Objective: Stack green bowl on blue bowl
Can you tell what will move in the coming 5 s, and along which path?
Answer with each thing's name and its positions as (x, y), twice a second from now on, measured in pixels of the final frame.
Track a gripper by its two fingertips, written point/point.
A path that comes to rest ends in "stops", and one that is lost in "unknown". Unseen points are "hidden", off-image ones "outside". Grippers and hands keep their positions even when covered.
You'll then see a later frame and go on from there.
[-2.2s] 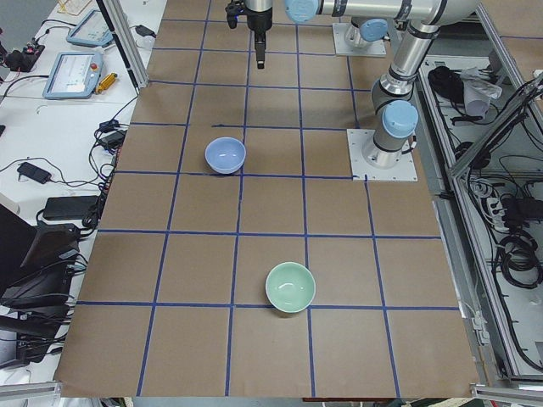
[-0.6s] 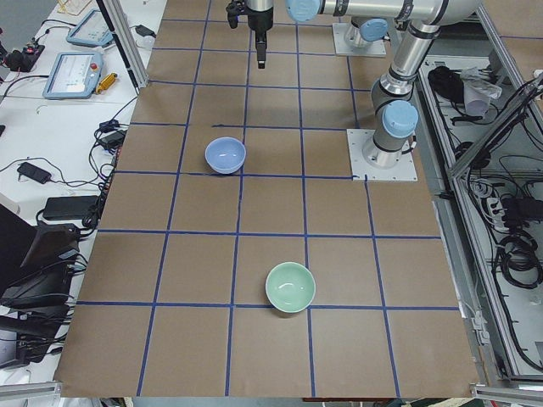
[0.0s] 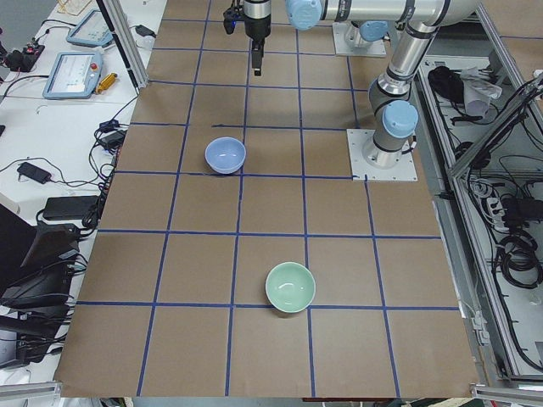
robot gripper: (257, 75)/(259, 64) (255, 93)/(262, 78) (252, 110)/(265, 93) (254, 135)/(272, 116) (261, 168)/(283, 149) (271, 203)/(295, 184) (283, 238)/(307, 218) (289, 267)/(315, 247) (286, 282)/(312, 262) (285, 288)/(311, 268) (284, 289)/(309, 270)

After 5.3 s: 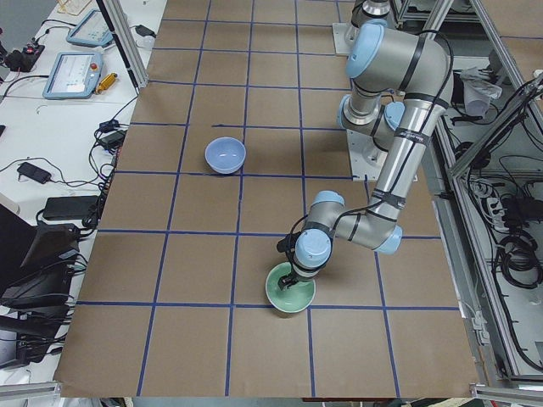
green bowl: (290, 287) (287, 289) (283, 292) (282, 293) (282, 293) (282, 290) (266, 264) (243, 230) (220, 195) (212, 152) (219, 139)
robot gripper: (284, 289)/(309, 270) (287, 288)/(304, 275) (290, 286)/(300, 279) (292, 286)/(298, 282) (292, 286)/(298, 282) (292, 283)/(298, 278) (279, 257)/(284, 253) (260, 223)/(264, 219) (241, 189)/(245, 185) (230, 146)/(234, 143) (234, 132)/(237, 129)

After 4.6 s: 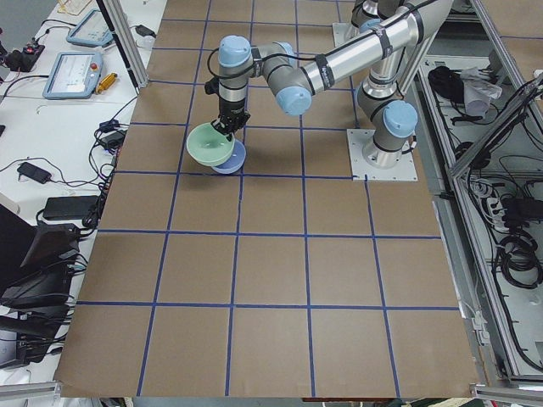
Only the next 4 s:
green bowl: (210, 144) (220, 138) (222, 144) (224, 151) stops
robot gripper: (228, 138)/(232, 135) (235, 131)/(239, 127) (236, 136)/(240, 132) (233, 143)/(242, 137) (234, 128)/(246, 116) (237, 111)/(250, 95) (247, 96)/(256, 82) (257, 81)/(262, 68) (266, 69)/(266, 58)

